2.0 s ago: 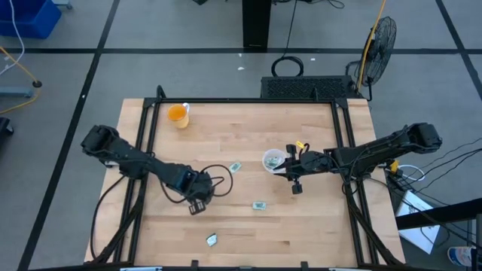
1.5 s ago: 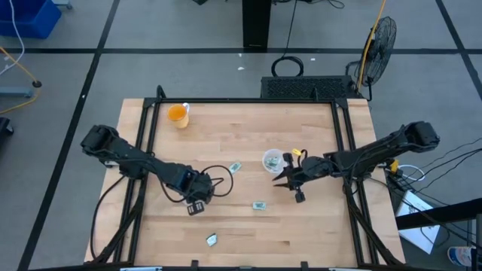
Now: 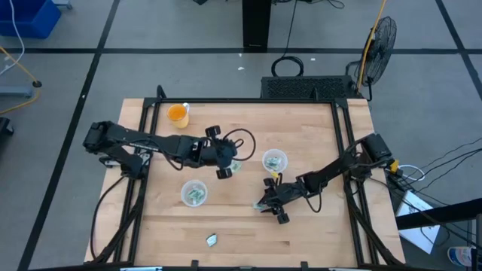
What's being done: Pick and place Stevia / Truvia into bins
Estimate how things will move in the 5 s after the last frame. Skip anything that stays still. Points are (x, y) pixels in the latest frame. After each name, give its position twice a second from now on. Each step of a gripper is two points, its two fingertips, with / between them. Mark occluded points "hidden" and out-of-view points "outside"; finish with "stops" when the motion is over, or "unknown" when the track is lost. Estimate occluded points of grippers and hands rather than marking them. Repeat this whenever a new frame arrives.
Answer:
green sweetener packet: (259, 205) (264, 193) (268, 180) (271, 167) (270, 160) stops
robot's left gripper: (232, 146)/(233, 150) (232, 145)/(233, 149) (232, 145)/(233, 149) (232, 145)/(233, 149) (233, 145)/(235, 149) (238, 152)/(239, 156) (246, 159)/(246, 165) (237, 157)/(237, 165) (239, 158)/(239, 163) (237, 159)/(237, 165) (237, 162)/(237, 162)
robot's right gripper: (261, 212)/(259, 204) (259, 208)/(258, 203) (257, 202)/(256, 202) (278, 161)/(278, 161) (279, 161)/(279, 161) (277, 162)/(277, 160) (276, 163)/(277, 158) (276, 163)/(277, 158) (276, 163)/(276, 158) (274, 163)/(275, 157) (273, 168)/(273, 162)

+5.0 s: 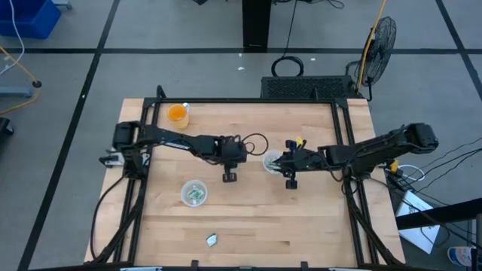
green and white sweetener packet: (212, 240) (212, 240) (212, 240) (212, 240) (212, 240) (212, 240) hidden hidden hidden hidden (263, 154)
robot's left gripper: (237, 162)/(237, 162) (214, 180)/(214, 180) (194, 190)/(195, 191) (194, 192)/(196, 195) (198, 198)/(201, 203) (213, 223)/(214, 229) (214, 234)/(215, 240) (214, 231)/(214, 236) (221, 223)/(221, 223) (241, 172)/(241, 172) (268, 150)/(268, 150)
robot's right gripper: (273, 168)/(273, 162) (265, 168)/(265, 162) (261, 157)/(261, 151) (260, 160)/(261, 154) (263, 176)/(261, 169) (263, 176)/(261, 170) (263, 176)/(261, 170) (263, 176)/(261, 170) (263, 177)/(261, 170) (261, 171)/(260, 165) (288, 133)/(291, 128)

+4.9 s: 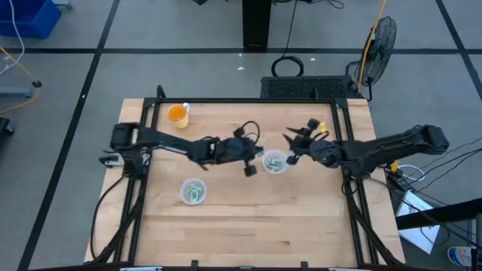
green and white sweetener packet: (261, 154) (272, 157) (274, 159) stops
robot's left gripper: (262, 149)/(262, 149) (271, 153)/(271, 153) (270, 154)/(270, 155) (237, 138)/(238, 139) (184, 147)/(184, 148) (191, 166)/(191, 167) (192, 164)/(192, 165) (193, 165)/(193, 166) stops
robot's right gripper: (282, 134)/(285, 129) (292, 143)/(294, 138) (290, 145)/(292, 140) (297, 144)/(298, 138) (306, 154)/(306, 148) (299, 166)/(298, 161) (304, 168)/(303, 163) stops

